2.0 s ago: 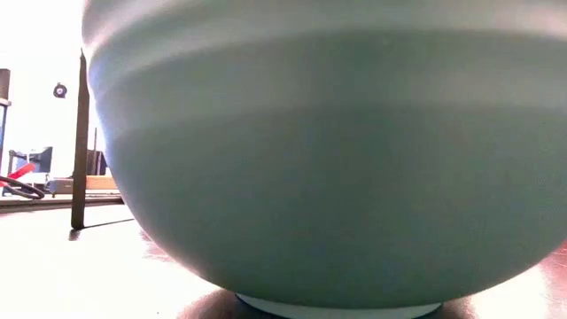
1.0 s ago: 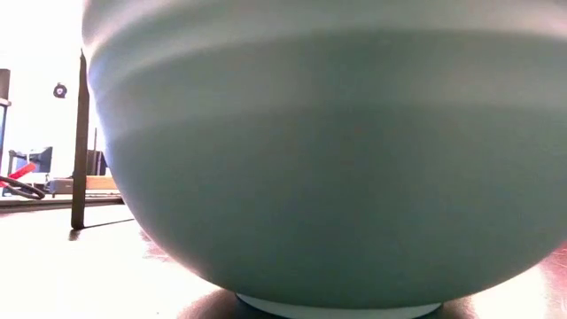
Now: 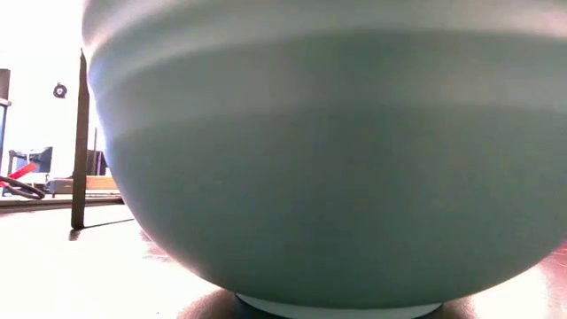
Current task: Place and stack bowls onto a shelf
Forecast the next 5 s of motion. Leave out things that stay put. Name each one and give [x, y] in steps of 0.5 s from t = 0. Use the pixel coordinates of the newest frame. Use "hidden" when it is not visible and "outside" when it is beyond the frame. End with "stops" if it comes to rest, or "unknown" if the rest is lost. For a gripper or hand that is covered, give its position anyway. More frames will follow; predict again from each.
black metal and wood shelf: [248, 137] [248, 137] [248, 137] [248, 137] [248, 137] [248, 137] [248, 137] [248, 137] [248, 137] [264, 138] [273, 138]

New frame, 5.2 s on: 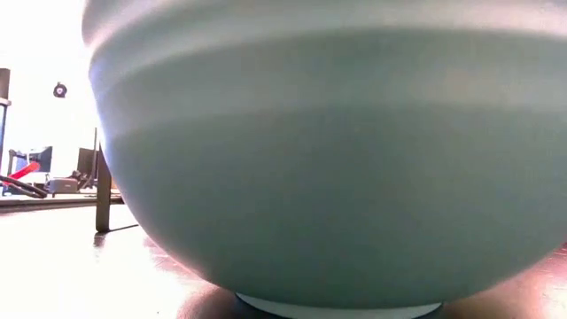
black metal and wood shelf: [273, 138] [273, 138] [256, 138] [242, 137] [239, 137] stops

